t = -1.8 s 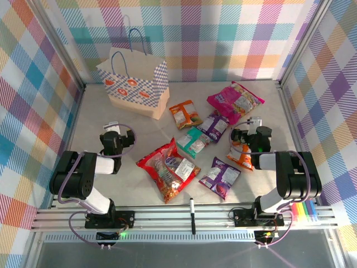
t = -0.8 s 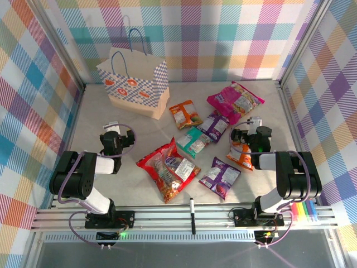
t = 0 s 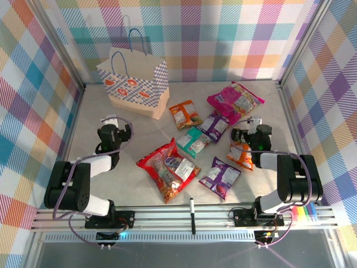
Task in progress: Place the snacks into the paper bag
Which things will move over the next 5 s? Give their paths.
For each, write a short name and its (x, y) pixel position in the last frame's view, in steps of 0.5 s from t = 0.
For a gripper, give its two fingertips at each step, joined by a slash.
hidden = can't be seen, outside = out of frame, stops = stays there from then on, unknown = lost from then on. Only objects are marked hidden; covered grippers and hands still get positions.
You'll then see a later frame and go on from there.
checkered paper bag: (136, 84) (136, 84) (136, 84) (136, 84) (136, 84) (136, 84) (136, 84) (134, 89) (129, 101) (125, 114) (123, 119)
robot's left gripper: (108, 128)/(127, 124) (96, 114)/(117, 108) (97, 95)/(116, 89) (106, 81)/(122, 75) (116, 73)/(129, 68) (122, 72)/(134, 67) (126, 72)/(126, 71) (119, 76)/(120, 76) (113, 90)/(113, 90) (105, 105)/(107, 105) (96, 118)/(108, 115)
robot's right gripper: (235, 128)/(253, 128) (235, 112)/(254, 111) (228, 107)/(246, 106) (228, 110)/(248, 109) (230, 114)/(250, 113) (230, 114)/(251, 113) (230, 115)/(251, 115) (231, 115)/(252, 114) (231, 115)/(251, 115) (228, 116)/(248, 118) (227, 116)/(247, 117)

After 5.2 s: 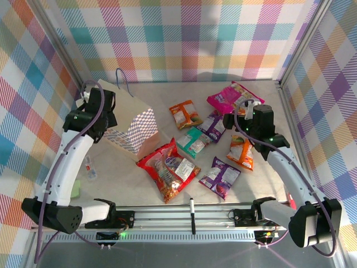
checkered paper bag: (122, 119) (122, 119) (123, 119) (125, 121) (127, 123) (130, 122) (134, 118) stops
robot's left gripper: (94, 120)/(106, 117) (93, 121)/(106, 117) (100, 124)/(112, 121) (109, 124)/(110, 123) (108, 117)/(108, 117) (113, 112)/(114, 112) (109, 110)/(118, 110) (93, 107)/(112, 105) (90, 120)/(109, 116) (97, 147)/(114, 143) (114, 173)/(128, 169)
robot's right gripper: (227, 116)/(246, 118) (226, 116)/(246, 117) (226, 116)/(245, 117) (226, 115)/(245, 116) (226, 115)/(246, 116) (226, 115)/(246, 117) (226, 116)/(245, 118) (218, 121)/(237, 121) (210, 131)/(227, 130) (198, 136)/(215, 134) (193, 140)/(210, 138)

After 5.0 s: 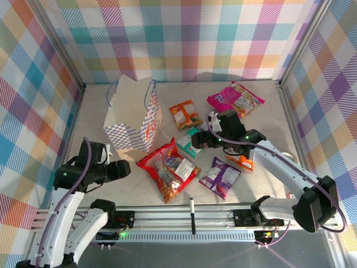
large red snack bag: (168, 170) (170, 170) (171, 170) (172, 170) (172, 170) (172, 170) (174, 165) (177, 159) (180, 154) (182, 154) (189, 150)
robot's left gripper: (114, 173)/(128, 169) (130, 167)/(144, 163) (139, 165)/(153, 163) (144, 170)/(157, 169) (155, 170)/(169, 169) (167, 169)/(167, 169) (170, 163)/(170, 163) (172, 157)/(172, 157) (175, 153)/(175, 153) (179, 152)/(180, 152) (186, 150)/(186, 150)
robot's right gripper: (193, 140)/(210, 138) (193, 142)/(210, 139) (193, 143)/(211, 140) (193, 147)/(211, 145) (194, 150)/(212, 148) (195, 151)/(213, 148) (191, 154)/(206, 150) (193, 159)/(205, 155) (195, 160)/(203, 158) (193, 161)/(197, 160) (195, 160)/(197, 160)

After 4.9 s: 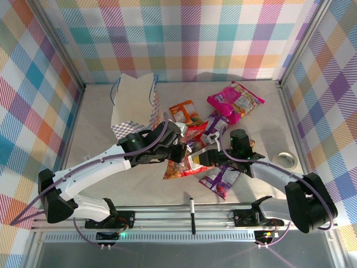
large red snack bag: (188, 151) (195, 148) (200, 142) (199, 119) (200, 97) (203, 79) (197, 68) (182, 65) (169, 60) (159, 67) (149, 75)
robot's left gripper: (184, 151)/(184, 151) (182, 146)/(191, 148) (162, 128)/(174, 130) (115, 114)/(133, 113) (100, 108)/(118, 105) (97, 96)/(113, 92) (109, 92)/(119, 89) (111, 92)/(115, 91) (112, 93)/(114, 92) (114, 95)/(116, 94) (113, 96)/(114, 95)
robot's right gripper: (194, 161)/(197, 160) (197, 161)/(199, 161) (201, 154)/(203, 153) (200, 135)/(202, 134) (199, 114)/(202, 113) (202, 98)/(206, 97) (198, 86)/(202, 84) (184, 86)/(187, 83) (176, 82)/(179, 79) (151, 81)/(154, 79) (143, 86)/(146, 84)

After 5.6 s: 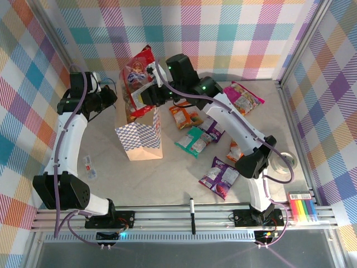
large red snack bag: (138, 85) (138, 91) (137, 96) (136, 103) (135, 114) (134, 126) stops
robot's right gripper: (140, 98)/(143, 96) (140, 104)/(143, 102) (138, 108)/(142, 106) (133, 104)/(139, 101) (141, 98)/(149, 93) (162, 106)/(171, 100) (200, 108)/(212, 108) (225, 113)/(241, 123) (240, 131)/(254, 145) (242, 140)/(254, 154) (241, 143)/(254, 156)

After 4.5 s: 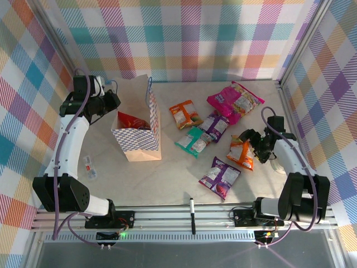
small orange snack bag: (241, 152) (241, 152) (241, 152) (241, 153) (241, 153) (242, 153) (243, 152) (243, 151) (243, 149) (246, 143) (243, 141)
robot's right gripper: (242, 140)/(254, 155) (241, 143)/(254, 156) (239, 149)/(252, 162) (238, 154)/(252, 167) (236, 157)/(249, 170) (233, 159)/(245, 173) (238, 165)/(245, 173) (242, 163)/(243, 164) (244, 162)/(244, 162) (244, 153)/(244, 153) (241, 142)/(242, 142)

